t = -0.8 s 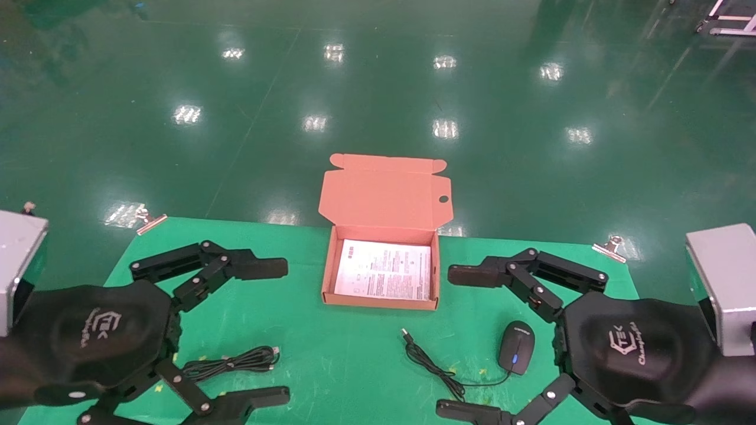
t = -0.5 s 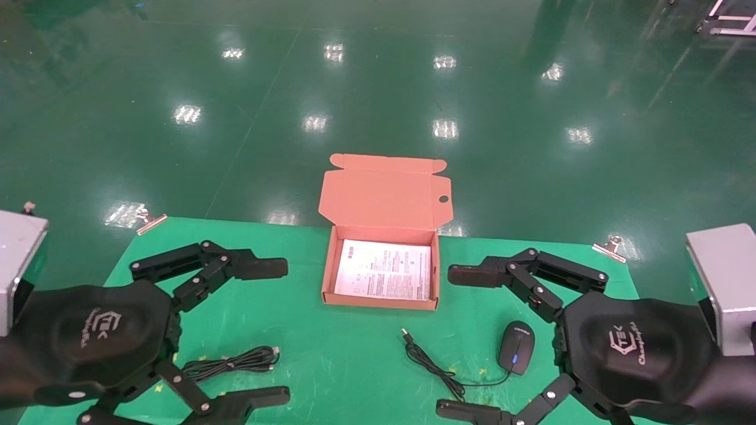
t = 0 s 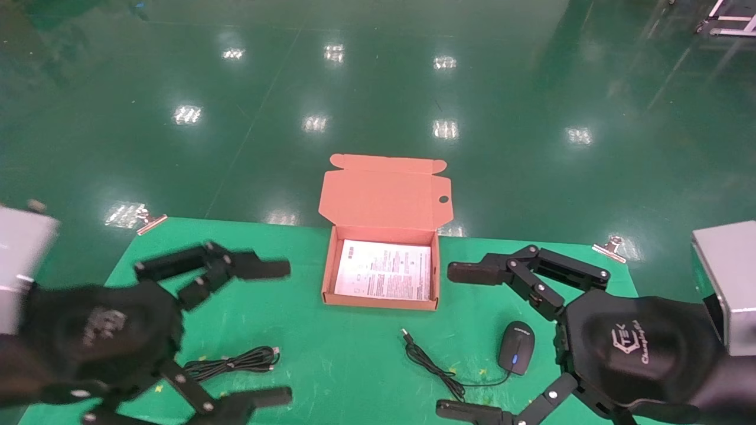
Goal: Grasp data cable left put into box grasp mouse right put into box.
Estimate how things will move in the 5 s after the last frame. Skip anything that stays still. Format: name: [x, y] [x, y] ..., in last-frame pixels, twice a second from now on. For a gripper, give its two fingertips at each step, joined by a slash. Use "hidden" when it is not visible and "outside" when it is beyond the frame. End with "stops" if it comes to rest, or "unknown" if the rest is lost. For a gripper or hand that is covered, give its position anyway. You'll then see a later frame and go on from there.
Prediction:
black coiled data cable: [229, 365] [229, 365] [229, 365] [229, 365] [229, 365] [229, 365] [229, 365] [227, 360] [224, 342] [236, 247] [266, 157]
black wired mouse: [516, 347] [516, 347] [516, 347] [516, 347] [516, 347] [516, 347] [516, 347] [516, 347] [515, 344] [476, 255] [409, 175]
robot's left gripper: [286, 399]/[287, 301] outside/[287, 356] [243, 412]/[254, 357] [235, 399]/[233, 352] [236, 384]/[230, 341] [233, 381]/[227, 340] [235, 377]/[229, 343] [236, 370]/[233, 351] [233, 354]/[233, 347] [238, 253]/[237, 248] [271, 159]/[270, 154]
robot's right gripper: [457, 406]/[459, 305] outside/[459, 388] outside/[486, 390] [479, 417]/[472, 365] [447, 404]/[450, 357] [442, 399]/[446, 355] [441, 395]/[444, 358] [440, 387]/[442, 368] [445, 363]/[446, 357] [468, 213]/[470, 209] [395, 92]/[397, 88]

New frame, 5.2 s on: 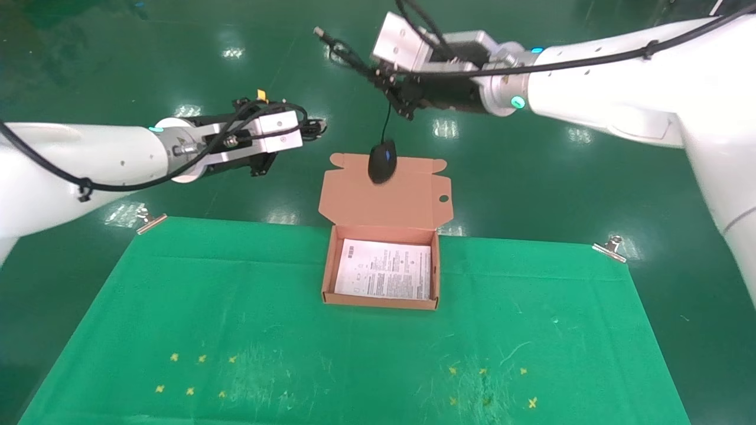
black coiled data cable: [281, 133] [248, 159] [216, 177] [217, 177] [217, 177] [246, 190] [313, 222] [363, 247] [375, 255] [377, 260] [379, 264]
black wired mouse: [382, 162] [391, 192] [369, 237] [367, 261] [366, 269] [366, 272] [368, 274] [367, 277] [364, 278] stops
robot's left gripper: [276, 148]/[275, 143] [242, 169]/[241, 164] [215, 184]/[214, 179] [214, 184]/[213, 179] [214, 184]/[213, 179] [245, 201]/[244, 197] [323, 226]/[323, 221] [363, 247]/[363, 243] [367, 252]/[368, 247] [358, 226]/[358, 211] [343, 247]/[338, 215]
robot's right gripper: [378, 87]/[380, 82] [362, 127]/[364, 123] [345, 176]/[347, 173] [370, 219]/[372, 216] [377, 247]/[379, 244] [380, 243]/[383, 238] [410, 220]/[421, 204] [455, 217]/[479, 186] [458, 219]/[488, 182] [460, 193]/[490, 151] [457, 212]/[484, 167]

